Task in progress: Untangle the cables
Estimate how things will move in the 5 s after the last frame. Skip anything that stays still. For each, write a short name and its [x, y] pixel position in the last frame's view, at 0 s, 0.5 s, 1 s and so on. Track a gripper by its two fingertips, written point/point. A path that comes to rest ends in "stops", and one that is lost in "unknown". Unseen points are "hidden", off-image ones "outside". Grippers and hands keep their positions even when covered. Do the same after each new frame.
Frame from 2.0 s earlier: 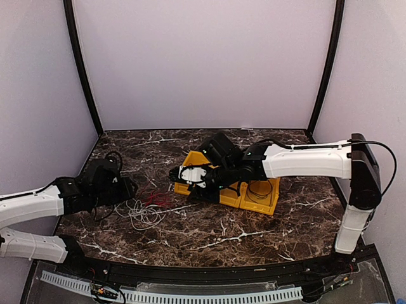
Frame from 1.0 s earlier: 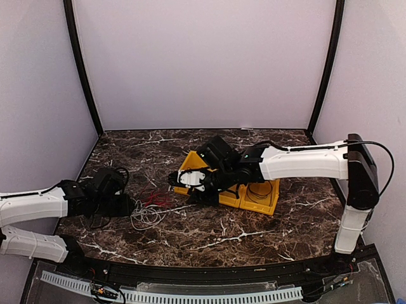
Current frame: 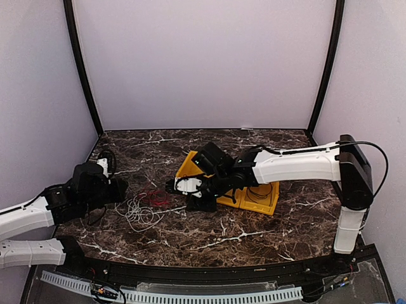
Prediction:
white cable: [140, 213] [139, 214] [138, 216] [136, 219] [132, 222] stops
thin dark green cable: [130, 201] [129, 198] [126, 191] [110, 158] [92, 122] [89, 122] [88, 139] [103, 139] [105, 139] [104, 139] [108, 137]
robot's left gripper: [127, 184]/[127, 184] [128, 172]/[128, 172] [122, 168]/[122, 168] [99, 97]/[99, 97] [56, 1]/[56, 1] [79, 46]/[79, 46] [78, 85]/[78, 85] [93, 93]/[93, 93] [94, 92]/[94, 92] [86, 88]/[86, 88] [84, 88]/[84, 88]
robot's right gripper: [187, 210]/[188, 201] [165, 201]/[166, 188] [131, 198]/[133, 186] [133, 205]/[134, 203] [127, 216]/[128, 214] [134, 222]/[137, 212] [127, 178]/[131, 163] [114, 186]/[118, 176] [109, 179]/[113, 172] [112, 174]/[116, 169] [115, 175]/[115, 175]

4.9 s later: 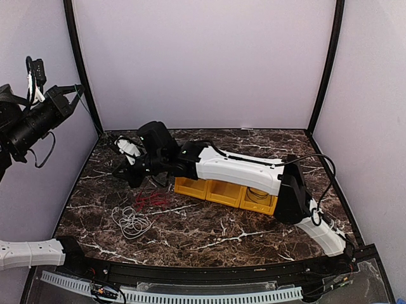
thin dark green cable: [105, 139] [130, 120] [189, 134] [239, 145] [259, 157] [261, 171] [262, 183] [260, 186] [260, 187] stops
robot's left gripper: [85, 88]/[85, 88] [98, 118]/[101, 117] [123, 152]/[133, 150] [128, 155]/[139, 155] [137, 160]/[148, 160] [136, 159]/[147, 159] [136, 161]/[146, 161] [135, 164]/[146, 164] [136, 165]/[146, 165] [125, 162]/[141, 162] [121, 161]/[137, 161]
robot's right gripper: [114, 175]/[114, 174] [137, 141]/[137, 141] [193, 105]/[193, 105] [244, 131]/[244, 131] [266, 121]/[266, 121] [266, 158]/[266, 158] [266, 174]/[266, 174] [263, 188]/[263, 188] [261, 188]/[261, 188] [261, 195]/[263, 192] [270, 172]/[273, 165]

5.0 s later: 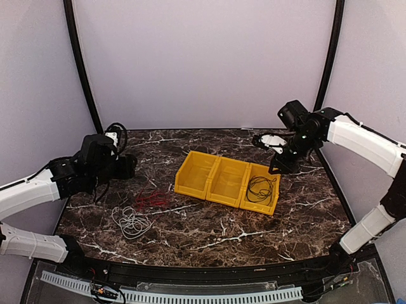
short red cable: [152, 199] [152, 199] [152, 199] [152, 199] [152, 199] [152, 199] [152, 199] [150, 197] [138, 180] [132, 173] [129, 169]
long thin red cable: [153, 199] [153, 199] [153, 199] [153, 199] [153, 199] [153, 199] [153, 199] [153, 199] [151, 192] [149, 199] [148, 208]
robot's left gripper: [120, 160]/[137, 160] [132, 178]/[148, 178] [134, 199]/[148, 199] [142, 209]/[144, 209] [138, 208]/[142, 207] [133, 204]/[141, 203] [131, 202]/[140, 200] [129, 203]/[138, 200] [136, 192]/[146, 191] [140, 192]/[142, 192] [131, 199]/[133, 198]
robot's right gripper: [270, 172]/[273, 166] [235, 170]/[236, 164] [183, 185]/[184, 180] [163, 202]/[164, 196] [154, 203]/[155, 199] [151, 194]/[151, 194] [154, 193]/[155, 182] [158, 195]/[158, 194] [146, 177]/[146, 176] [140, 173]/[140, 173] [138, 154]/[138, 153]

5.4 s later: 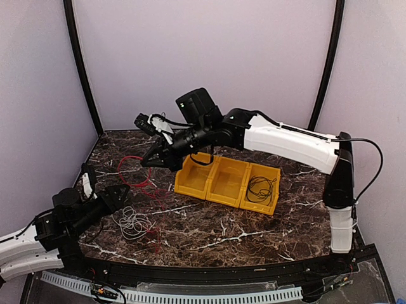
thin dark green cable: [261, 189] [261, 189] [261, 189] [261, 189] [261, 189] [261, 189] [261, 189] [261, 189] [269, 190] [276, 190] [277, 190]
short red cable: [134, 171] [135, 167] [133, 162] [190, 149] [229, 150] [232, 171] [229, 185] [227, 187] [235, 190] [242, 191] [243, 191]
long thin red cable: [154, 210] [157, 216] stops
yellow three-compartment bin: [227, 182] [227, 182] [227, 182] [227, 182] [227, 182] [227, 182] [227, 182] [227, 182] [235, 184] [242, 186] [244, 186]
coiled black cable: [259, 189] [259, 189] [259, 189] [259, 189] [259, 189] [259, 189] [259, 189] [259, 189] [268, 191] [275, 191] [276, 191]
robot's left gripper: [122, 191]/[130, 187] [137, 184]/[150, 186] [130, 175]/[137, 174] [125, 179]/[139, 177] [127, 181]/[142, 179] [130, 182]/[148, 180] [169, 152]/[189, 151] [174, 159]/[196, 158] [183, 176]/[201, 177] [168, 182]/[187, 184] [138, 199]/[149, 199]
robot's right gripper: [143, 163]/[143, 163] [144, 161]/[145, 161] [144, 160]/[144, 159] [204, 128]/[204, 127] [243, 144]/[243, 144] [239, 163]/[240, 162] [250, 163]/[255, 155] [264, 177]/[269, 168] [263, 176]/[268, 167] [262, 176]/[267, 168] [259, 181]/[263, 172]

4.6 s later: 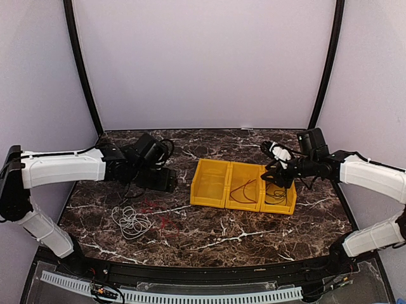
long thin red cable: [159, 219] [159, 219] [159, 219] [160, 202] [166, 148] [153, 161] [143, 136] [139, 122] [143, 127] [139, 131] [142, 131]
robot's left gripper: [158, 182]/[177, 184] [138, 200]/[148, 200] [145, 200]/[150, 200] [156, 175]/[157, 175] [152, 124]/[152, 124] [151, 114]/[151, 114] [141, 104]/[141, 104] [118, 69]/[118, 69] [123, 75]/[123, 75] [128, 77]/[128, 77] [129, 77]/[129, 77]
robot's right gripper: [262, 177]/[266, 169] [259, 181]/[263, 172] [259, 181]/[263, 172] [252, 167]/[256, 158] [192, 144]/[196, 132] [163, 175]/[164, 173] [161, 181]/[162, 179] [172, 204]/[173, 201] [174, 190]/[176, 181] [167, 174]/[170, 164] [163, 174]/[167, 165]

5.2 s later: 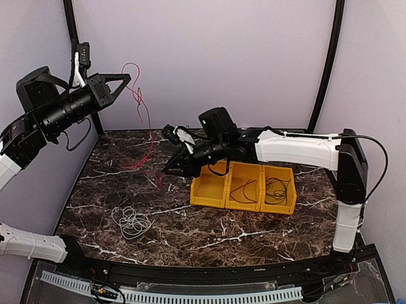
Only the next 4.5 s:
long thin red cable: [143, 130] [147, 130] [145, 129] [146, 129] [151, 125] [164, 113] [181, 130] [204, 144] [222, 150] [236, 150]
robot's left gripper: [130, 77]/[130, 77] [130, 78]/[130, 78] [129, 78]/[129, 78] [131, 79]/[131, 79] [129, 80]/[129, 80] [109, 67]/[109, 67] [127, 74]/[127, 74] [181, 97]/[181, 97] [209, 100]/[209, 100] [229, 96]/[229, 96]
robot's right gripper: [164, 172]/[167, 167] [165, 177]/[167, 174] [175, 182]/[177, 172] [165, 189]/[166, 179] [167, 184]/[167, 184] [245, 159]/[245, 159] [261, 148]/[261, 147] [249, 170]/[249, 170] [247, 179]/[250, 177] [267, 161]/[270, 158]

